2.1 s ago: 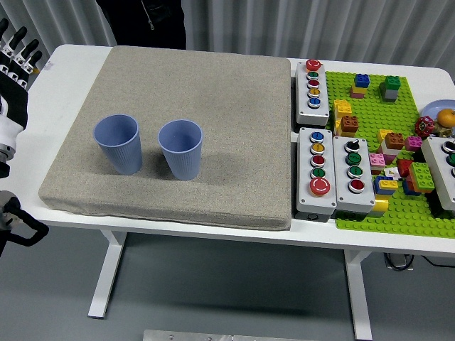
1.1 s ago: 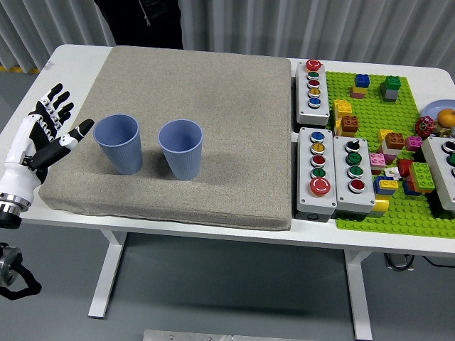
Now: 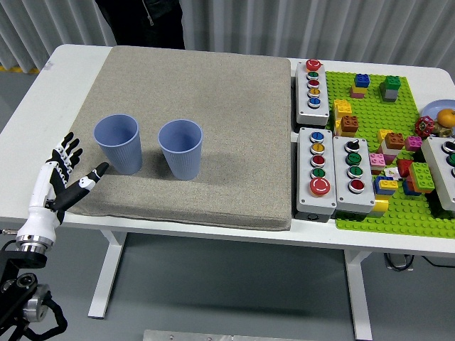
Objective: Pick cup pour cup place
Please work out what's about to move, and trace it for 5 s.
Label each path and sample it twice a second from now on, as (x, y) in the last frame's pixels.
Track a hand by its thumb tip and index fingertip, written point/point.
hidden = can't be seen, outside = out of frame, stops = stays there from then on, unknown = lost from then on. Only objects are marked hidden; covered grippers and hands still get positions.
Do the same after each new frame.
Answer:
white and black robot hand: (107, 164)/(72, 134) (126, 170)/(94, 141) (132, 168)/(99, 140) (133, 163)/(100, 138) (139, 157)/(103, 133) (138, 161)/(102, 134) (140, 156)/(104, 130) (140, 152)/(105, 128) (140, 151)/(106, 126) (142, 150)/(109, 125) (144, 149)/(112, 123)

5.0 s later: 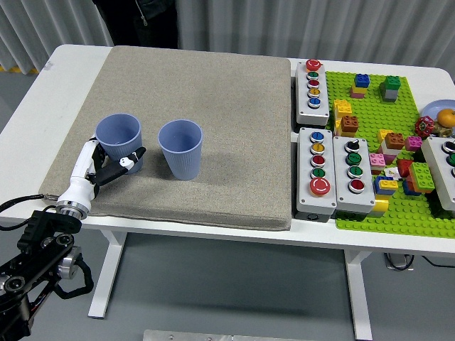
blue ribbed plastic cup: (122, 143) (121, 143) (121, 146) (121, 147) (121, 145) (120, 132) (126, 108) (138, 96) (143, 99) (147, 105) (145, 107)
white and black robot hand: (144, 149)/(112, 123) (144, 146)/(112, 117) (144, 147)/(114, 121) (144, 145)/(113, 120) (144, 143)/(113, 118) (146, 133)/(114, 105) (153, 120)/(126, 80) (163, 118)/(142, 69) (165, 123)/(149, 71) (166, 131)/(162, 79) (163, 133)/(163, 82)

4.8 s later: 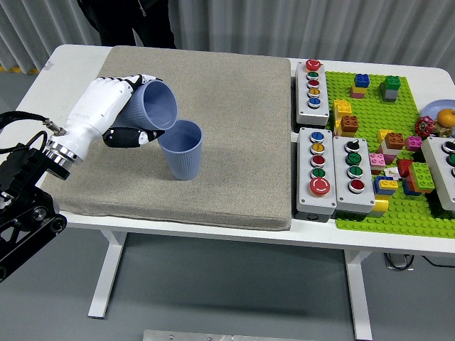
blue ribbed plastic cup: (146, 106) (145, 109) (146, 108) (145, 111) (147, 110) (144, 111) (141, 106) (142, 101) (143, 99) (143, 100) (124, 78)
white and black robot hand: (164, 131)/(162, 80) (162, 134)/(165, 85) (161, 133)/(166, 83) (160, 135)/(167, 86) (161, 134)/(171, 87) (158, 134)/(168, 87) (155, 129)/(165, 82) (156, 125)/(166, 78) (156, 124)/(168, 76) (156, 124)/(168, 77) (146, 102)/(135, 50)

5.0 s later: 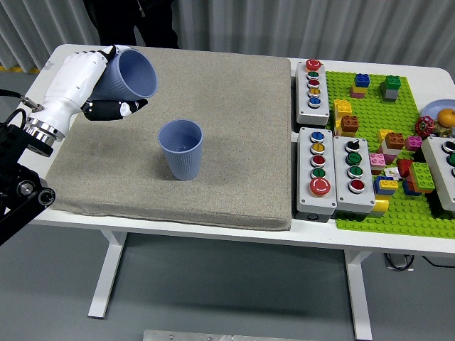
blue ribbed plastic cup: (124, 78) (117, 105) (114, 126) (117, 138) (121, 141) (126, 142) (125, 142) (126, 144) (127, 147) stops
white and black robot hand: (146, 102)/(135, 50) (140, 109)/(116, 77) (137, 118)/(105, 97) (140, 130)/(108, 109) (143, 134)/(111, 112) (148, 138)/(119, 114) (147, 138)/(117, 114) (148, 143)/(118, 117) (149, 151)/(120, 122) (150, 155)/(122, 125) (146, 155)/(114, 123)

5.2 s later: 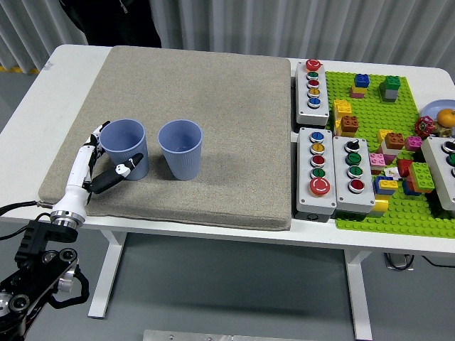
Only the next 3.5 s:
white and black robot hand: (142, 155)/(109, 121) (135, 152)/(101, 119) (114, 113)/(74, 78) (16, 41)/(0, 18) (8, 37)/(0, 21) outside outside outside

